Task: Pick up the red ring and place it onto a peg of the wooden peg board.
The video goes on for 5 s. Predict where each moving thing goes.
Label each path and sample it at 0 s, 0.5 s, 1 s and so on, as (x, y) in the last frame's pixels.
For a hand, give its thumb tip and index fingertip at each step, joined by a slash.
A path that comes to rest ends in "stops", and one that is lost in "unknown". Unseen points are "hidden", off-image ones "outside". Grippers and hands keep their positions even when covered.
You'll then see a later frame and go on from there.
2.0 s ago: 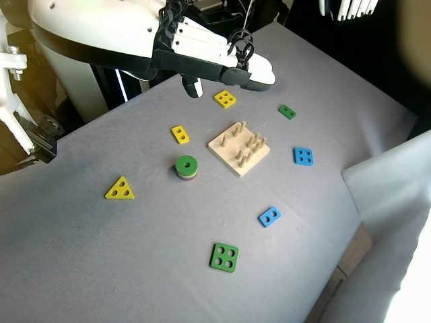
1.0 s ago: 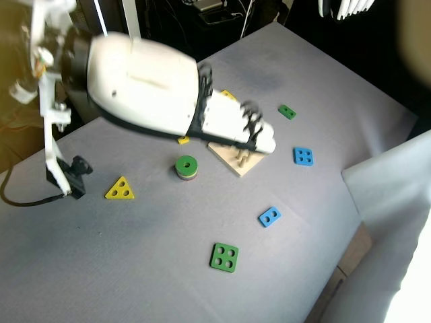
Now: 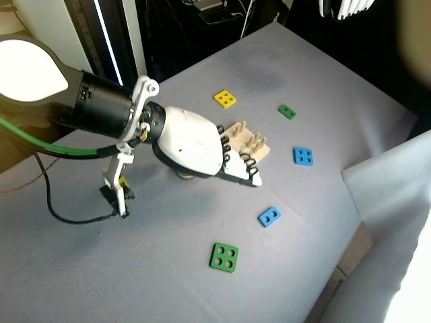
stack of coloured rings with green top: (187, 168) hidden hidden hidden hidden hidden hidden hidden (211, 153) (214, 141) (219, 137)
left robot hand: (183, 159)/(228, 164) (181, 161)/(220, 165) (180, 162)/(212, 167) (178, 164)/(201, 168) (178, 164)/(197, 167) (178, 164)/(197, 167) (178, 164)/(198, 166) (184, 160)/(204, 162) (197, 151)/(217, 153) (206, 136)/(226, 137) (210, 133)/(231, 134)

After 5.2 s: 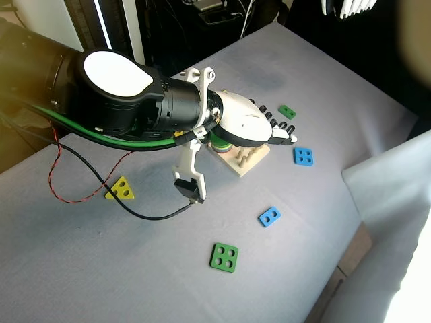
stack of coloured rings with green top: (221, 141) (222, 136) (224, 134) (223, 134) (222, 133) stops
left robot hand: (211, 137)/(233, 137) (213, 132)/(235, 134) (214, 130)/(237, 134) (214, 130)/(237, 134) (213, 129)/(236, 133) stops

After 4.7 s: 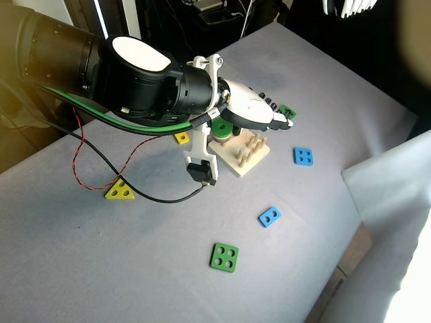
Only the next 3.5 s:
stack of coloured rings with green top: (222, 130) (222, 132) (223, 133) (224, 133) (224, 134) (223, 138) stops
left robot hand: (212, 126)/(236, 131) (212, 128)/(236, 133) (213, 129)/(237, 134) (214, 129)/(238, 134) (214, 130)/(238, 135) (211, 131)/(243, 129) (210, 131)/(251, 126) (203, 120)/(258, 119)

